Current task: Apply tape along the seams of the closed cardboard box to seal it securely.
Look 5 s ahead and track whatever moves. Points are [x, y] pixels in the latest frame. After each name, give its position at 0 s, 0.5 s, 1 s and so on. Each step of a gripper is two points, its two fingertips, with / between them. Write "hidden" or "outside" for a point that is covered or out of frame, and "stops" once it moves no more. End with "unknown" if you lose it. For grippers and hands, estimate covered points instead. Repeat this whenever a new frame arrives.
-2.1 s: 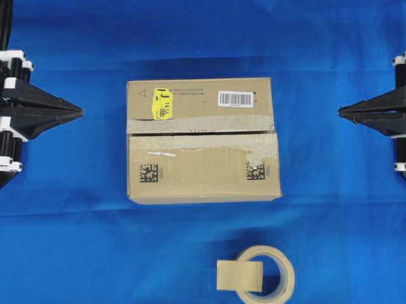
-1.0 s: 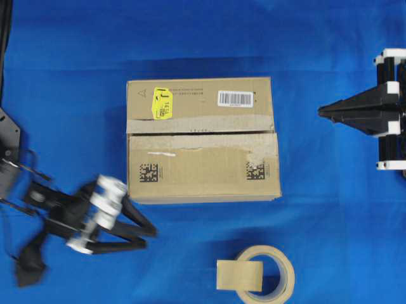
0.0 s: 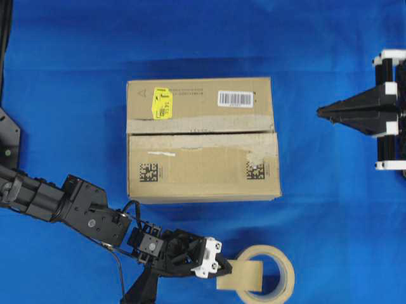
strip of tan tape: [240, 275] [239, 275] [236, 259] [230, 205] [224, 151] [216, 143] [208, 134] [201, 135] stops
robot's left gripper: [232, 278]/[214, 277] [220, 281]/[218, 281] [223, 277]/[221, 277] [217, 212]/[215, 212] [213, 135]/[212, 136] [209, 127]/[208, 128] [192, 138]/[191, 139] [182, 145]/[180, 145] [186, 143]/[185, 144] stops
robot's right gripper: [324, 120]/[323, 105] [324, 121]/[323, 106] [324, 121]/[323, 106] [324, 121]/[322, 106] [324, 121]/[322, 106] [323, 119]/[322, 105] [321, 120]/[320, 106] [314, 123]/[314, 108] [295, 127]/[295, 111] [242, 142]/[242, 108] [207, 147]/[207, 114]

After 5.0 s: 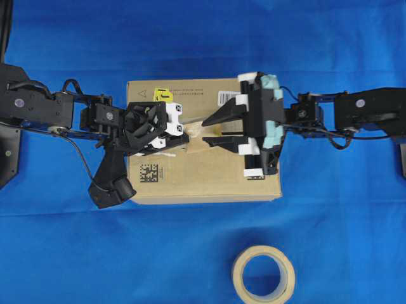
strip of tan tape: [202, 136] [202, 137] [200, 138] [199, 138] [198, 137] [195, 138] stops
robot's left gripper: [188, 143]/[186, 144] [188, 143]/[186, 144] [198, 139]/[177, 147] [197, 136]/[174, 144] [193, 135]/[169, 145] [190, 136]/[165, 146] [187, 137]/[161, 147] [189, 127]/[166, 144] [182, 121]/[179, 134] [192, 137]/[192, 139] [185, 135]/[184, 137]
robot's right gripper: [206, 147]/[207, 114] [207, 145]/[209, 113] [209, 147]/[211, 115] [211, 148]/[213, 116] [211, 148]/[214, 116] [211, 149]/[214, 117] [212, 149]/[214, 118] [214, 150]/[217, 119] [210, 132]/[212, 112] [197, 127]/[198, 116] [194, 135]/[195, 124]

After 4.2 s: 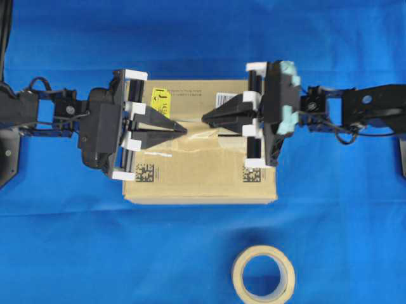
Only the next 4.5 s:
robot's left gripper: [185, 132]/[184, 135] [194, 138]/[194, 140] [176, 135]/[176, 138] [164, 135]/[164, 137] [186, 139]/[186, 141] [193, 154]/[192, 156] [174, 155]/[174, 157] [171, 154]/[171, 157] [152, 145]/[152, 147] [97, 133]/[97, 136]
robot's right gripper: [207, 124]/[208, 112] [189, 128]/[191, 116] [205, 140]/[207, 129] [226, 140]/[228, 129] [211, 130]/[212, 118] [186, 145]/[188, 134] [210, 156]/[212, 146] [218, 160]/[220, 150] [257, 149]/[257, 137] [315, 144]/[314, 131]

